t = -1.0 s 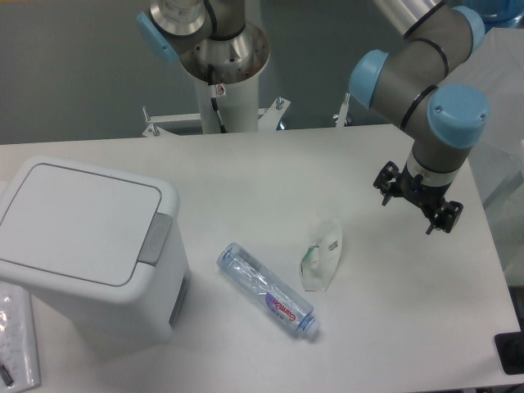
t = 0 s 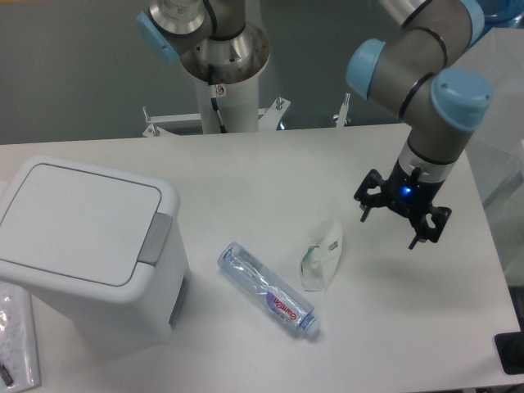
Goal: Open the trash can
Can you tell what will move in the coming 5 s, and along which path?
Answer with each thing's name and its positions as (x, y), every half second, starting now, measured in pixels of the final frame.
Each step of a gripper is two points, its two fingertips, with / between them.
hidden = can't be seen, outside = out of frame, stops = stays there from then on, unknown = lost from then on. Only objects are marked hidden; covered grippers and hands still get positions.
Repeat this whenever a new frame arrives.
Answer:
white trash can lid: (79, 223) (79, 223) (79, 223) (79, 223) (79, 223) (79, 223) (69, 213) (48, 201) (23, 188) (18, 185) (18, 185)
gripper: (410, 247)/(366, 222) (366, 264)/(318, 239) (297, 278)/(241, 251) (237, 256)/(182, 220) (204, 282)/(153, 245) (204, 282)/(154, 245) (204, 283)/(154, 245) (205, 284)/(155, 247) (225, 282)/(171, 244) (310, 272)/(253, 242) (388, 270)/(336, 252)

